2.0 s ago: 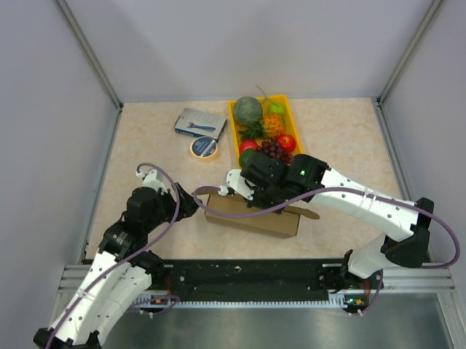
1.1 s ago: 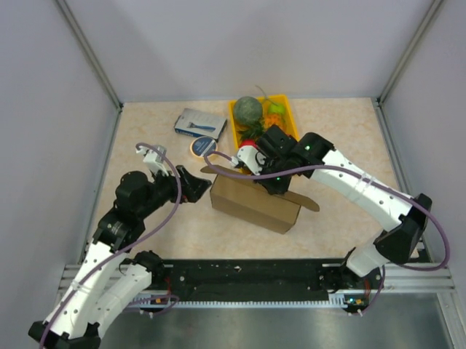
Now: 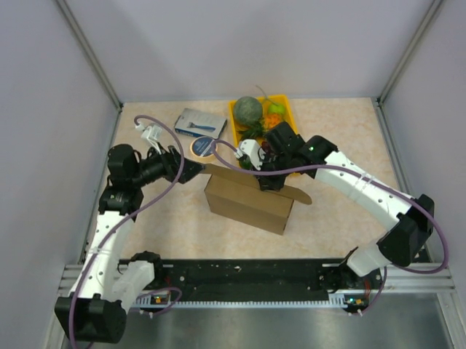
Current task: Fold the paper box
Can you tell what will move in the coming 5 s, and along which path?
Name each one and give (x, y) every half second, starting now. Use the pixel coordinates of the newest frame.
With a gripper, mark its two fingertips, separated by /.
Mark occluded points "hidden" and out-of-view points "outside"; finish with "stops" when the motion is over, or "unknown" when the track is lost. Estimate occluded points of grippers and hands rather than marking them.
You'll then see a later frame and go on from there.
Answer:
robot's left gripper: (192, 161)/(205, 165) (205, 160)/(214, 169) (203, 169)/(208, 172) (208, 169)/(211, 171) (208, 170)/(208, 170) (208, 170)/(208, 170) (207, 171)/(207, 171) (206, 171)/(206, 171) (206, 174)/(206, 174) stops
robot's right gripper: (261, 188)/(261, 188) (261, 188)/(261, 188) (261, 188)/(261, 187) (262, 188)/(269, 178) (290, 180)/(305, 174) (298, 189)/(308, 186) (302, 193)/(304, 192) (299, 193)/(299, 193) (297, 190)/(297, 190) stops

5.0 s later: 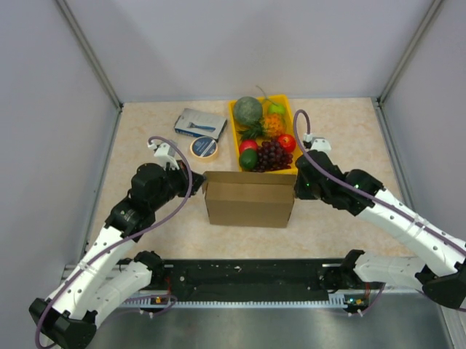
robot's left gripper: (205, 177)/(205, 177) (205, 178)/(205, 178) (205, 178)/(205, 178) (205, 177)/(205, 177) (203, 178)/(203, 178) (203, 180)/(203, 180) (202, 181)/(202, 181) (202, 182)/(202, 182) (201, 183)/(201, 183) stops
robot's right gripper: (296, 187)/(296, 187) (294, 187)/(294, 187) (294, 187)/(294, 187) (293, 189)/(293, 189) (290, 189)/(291, 189) (290, 190)/(290, 190) (289, 190)/(289, 190) (288, 191)/(289, 191) (289, 191)/(289, 191) (285, 194)/(292, 193) (290, 193)/(291, 193)

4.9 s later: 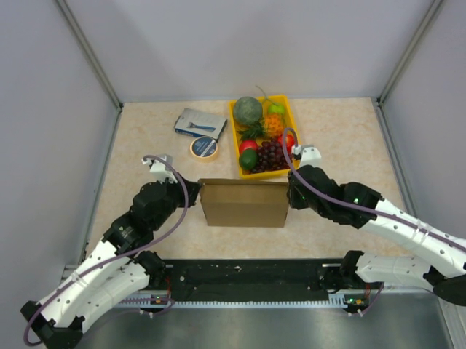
robot's left gripper: (201, 185)/(201, 185) (201, 187)/(201, 187) (199, 193)/(199, 193) (198, 195)/(198, 195) (199, 194)/(199, 194) (200, 193)/(200, 193) (201, 194)/(202, 194) (202, 193)/(202, 193) (202, 193)/(202, 193) (199, 195)/(203, 195) (193, 188)/(204, 188)
robot's right gripper: (288, 193)/(292, 192) (290, 191)/(290, 191) (288, 191)/(288, 191) (285, 195)/(289, 194) (279, 174)/(291, 172) (254, 161)/(257, 161) (264, 172)/(266, 173) (287, 157)/(295, 159) (294, 178)/(299, 177) (287, 179)/(291, 177) (288, 177)/(288, 177)

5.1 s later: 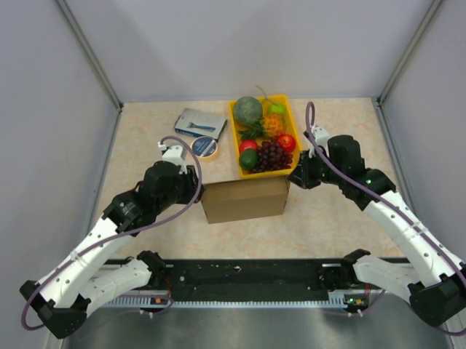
robot's left gripper: (195, 188)/(203, 188) (198, 190)/(199, 190) (199, 190)/(199, 190) (200, 192)/(200, 192) (193, 194)/(206, 195) (185, 176)/(201, 171) (196, 191)/(207, 187) (196, 191)/(208, 186) (189, 186)/(205, 178) (193, 190)/(204, 184) (198, 190)/(204, 186)
robot's right gripper: (288, 177)/(288, 177) (287, 177)/(288, 177) (286, 179)/(286, 179) (286, 186)/(286, 186) (286, 189)/(287, 189) (279, 189)/(298, 183) (282, 178)/(294, 182) (279, 186)/(289, 191) (286, 177)/(298, 185) (284, 178)/(292, 184) (284, 183)/(288, 187)

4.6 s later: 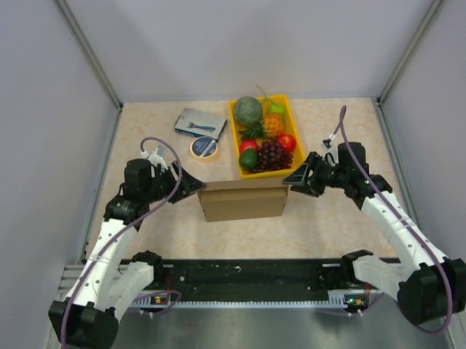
brown cardboard box: (243, 199) (243, 199) (243, 199) (243, 198) (243, 198) (244, 200) (243, 201) (244, 201) (244, 201) (245, 204) (247, 210)
robot's left gripper: (195, 190)/(204, 184) (199, 190)/(204, 187) (200, 188)/(203, 186) (199, 188)/(202, 186) (196, 191)/(202, 189) (196, 203)/(208, 196) (201, 201)/(205, 199) (197, 199)/(205, 193) (200, 199)/(208, 194) (202, 200)/(205, 198) (202, 213)/(207, 210)
robot's right gripper: (284, 181)/(291, 187) (284, 183)/(288, 187) (284, 184)/(288, 186) (284, 184)/(287, 184) (285, 183)/(287, 183) (283, 185)/(291, 188) (283, 187)/(289, 189) (282, 187)/(286, 189) (284, 188)/(291, 191) (287, 193)/(289, 194) (290, 212)/(293, 213)

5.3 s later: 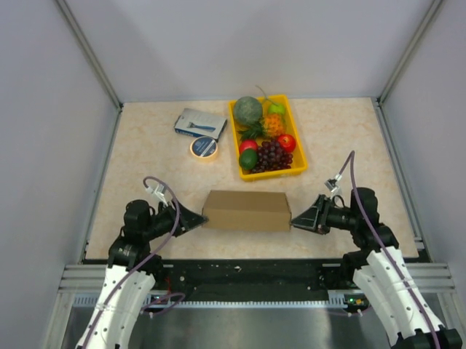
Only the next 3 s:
brown cardboard box: (247, 212) (244, 211) (243, 211) (224, 208) (185, 201) (151, 199) (137, 202)
robot's left gripper: (202, 221)/(206, 218) (195, 235)/(204, 228) (189, 202)/(206, 196) (183, 186)/(201, 185) (166, 190)/(186, 191) stops
robot's right gripper: (291, 221)/(294, 224) (295, 224)/(301, 228) (279, 206)/(295, 207) (266, 202)/(282, 203) (210, 195)/(223, 199) (175, 187)/(186, 191) (158, 198)/(171, 202)

